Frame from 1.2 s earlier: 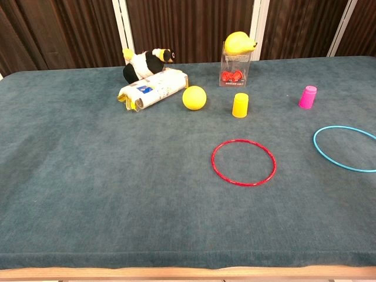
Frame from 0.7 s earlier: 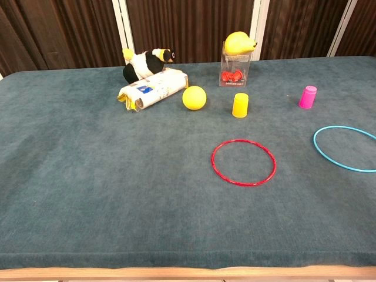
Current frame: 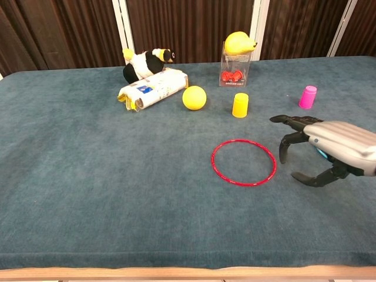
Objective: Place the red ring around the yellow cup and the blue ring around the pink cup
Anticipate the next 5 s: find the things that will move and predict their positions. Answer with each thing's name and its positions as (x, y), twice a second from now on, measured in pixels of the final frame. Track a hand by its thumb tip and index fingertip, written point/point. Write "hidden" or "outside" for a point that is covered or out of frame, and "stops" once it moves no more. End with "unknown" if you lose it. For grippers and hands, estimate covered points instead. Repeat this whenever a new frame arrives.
red ring: (244, 162) (244, 162) (244, 163) (246, 164) (250, 151) (256, 115) (261, 81) (255, 95) (254, 107) (256, 110) (255, 112)
five-fingered robot hand: (292, 174)/(283, 163) (270, 184)/(264, 177) (264, 186)/(261, 183) (265, 186)/(263, 184) (265, 180)/(264, 177) (267, 147)/(265, 143) (267, 109)/(267, 106) (262, 114)/(256, 102) (274, 118)/(258, 91) outside outside

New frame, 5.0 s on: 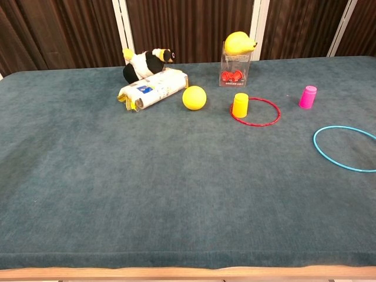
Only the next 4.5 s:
blue ring: (352, 149) (352, 149) (351, 148) (353, 147) (363, 141) (374, 130) (372, 106) (346, 87) (313, 89) (296, 100)
five-fingered robot hand: outside outside outside (375, 172)/(371, 167) (375, 173)/(373, 169) (374, 168)/(373, 165) (361, 146)/(360, 142) (335, 124)/(335, 120) (316, 115)/(311, 107) (319, 109)/(306, 84)

